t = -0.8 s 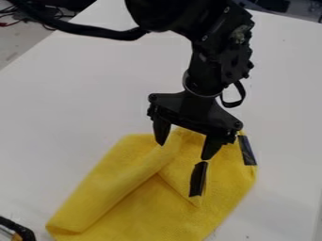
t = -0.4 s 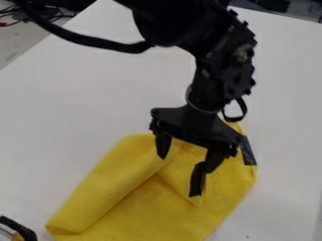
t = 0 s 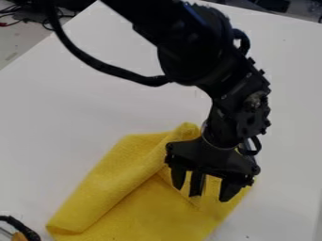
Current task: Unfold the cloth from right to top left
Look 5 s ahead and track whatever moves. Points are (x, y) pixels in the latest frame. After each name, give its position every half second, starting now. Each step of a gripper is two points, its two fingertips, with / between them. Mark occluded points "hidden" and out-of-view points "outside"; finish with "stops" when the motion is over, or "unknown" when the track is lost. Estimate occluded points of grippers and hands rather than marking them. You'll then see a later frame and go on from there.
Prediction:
yellow cloth: (157, 189) (157, 189) (157, 189) (157, 189) (157, 189) (157, 189) (157, 188) (157, 184) (154, 176) (151, 171) (150, 170)
black robot gripper: (179, 190)/(222, 202) (181, 193)/(215, 204) (178, 193)/(216, 203) (175, 189)/(216, 201) (175, 183)/(210, 194) (189, 186)/(200, 189) (192, 167)/(198, 168) (180, 128)/(187, 129) (151, 95)/(157, 95) (138, 84)/(143, 84) (140, 89)/(145, 89)

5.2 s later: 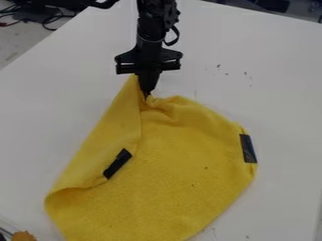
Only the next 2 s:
black robot gripper: (144, 93)/(149, 93) (142, 102)/(150, 101) (138, 100)/(163, 99) (149, 107)/(183, 110) (159, 114)/(202, 122)

